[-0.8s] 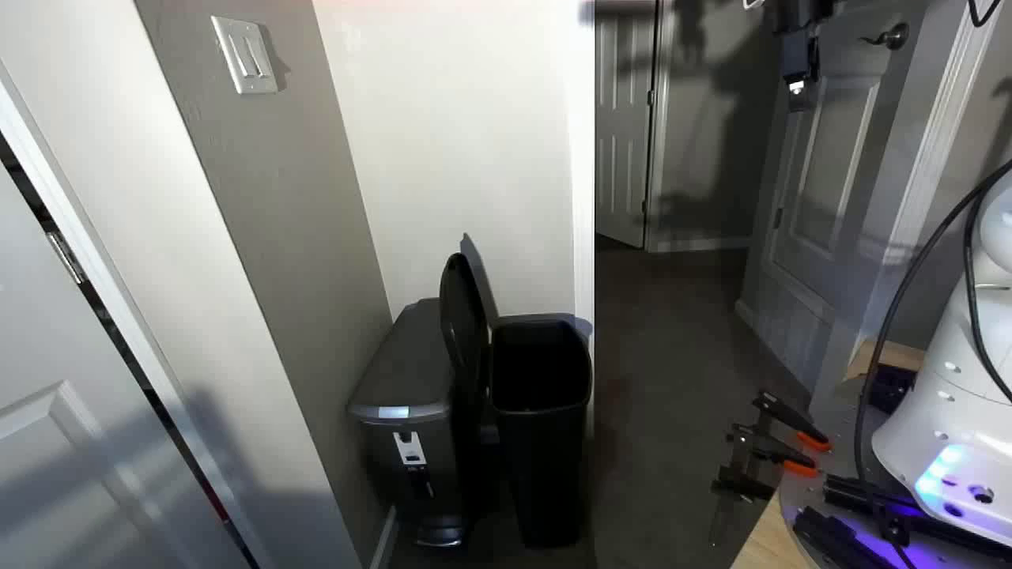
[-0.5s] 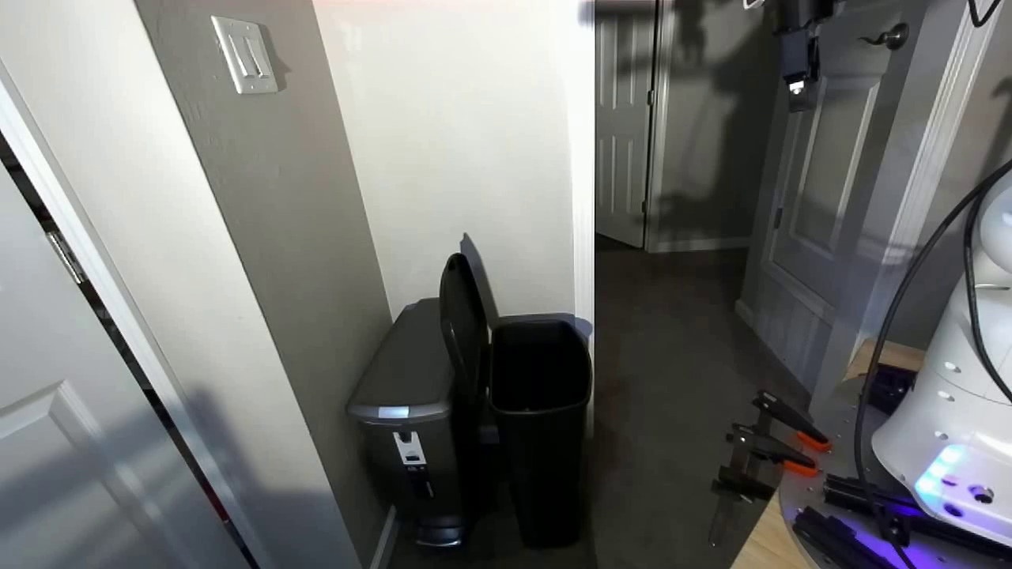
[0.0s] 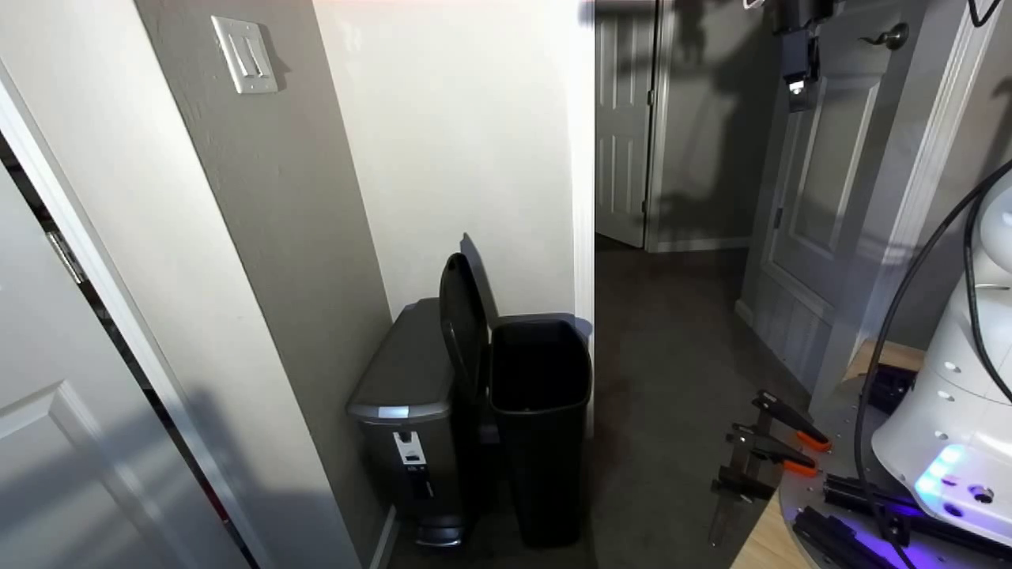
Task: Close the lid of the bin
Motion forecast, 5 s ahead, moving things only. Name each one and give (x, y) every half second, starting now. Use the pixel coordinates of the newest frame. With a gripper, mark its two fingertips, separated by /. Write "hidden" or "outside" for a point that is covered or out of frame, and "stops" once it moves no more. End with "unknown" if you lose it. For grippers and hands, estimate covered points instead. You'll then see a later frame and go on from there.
black two-finger gripper: (795, 109)/(810, 100) (752, 129)/(763, 119) (708, 150)/(717, 138) (632, 179)/(653, 163) (548, 206)/(583, 189) (503, 218)/(544, 202) (491, 219)/(533, 205) (478, 220)/(522, 208) (457, 237)/(501, 225) (433, 259)/(476, 245) (422, 272)/(465, 258)

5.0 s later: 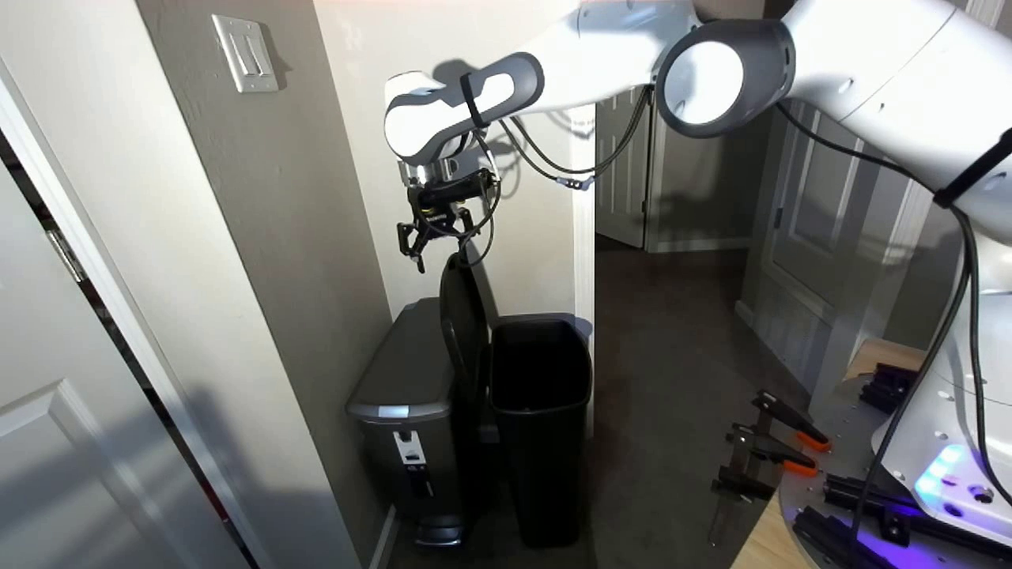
black bin lid: (463, 327) (463, 327) (463, 327) (463, 327) (463, 327) (463, 327) (465, 327) (470, 325) (478, 324) (500, 338) (523, 351)
black two-finger gripper: (422, 272)/(465, 258) (427, 287)/(469, 269) (435, 292)/(478, 275) (444, 291)/(486, 275) (437, 286)/(481, 271) (439, 284)/(481, 270) (449, 280)/(490, 267) (458, 277)/(499, 265) (476, 277)/(514, 259) (495, 279)/(529, 254) (514, 281)/(544, 249)

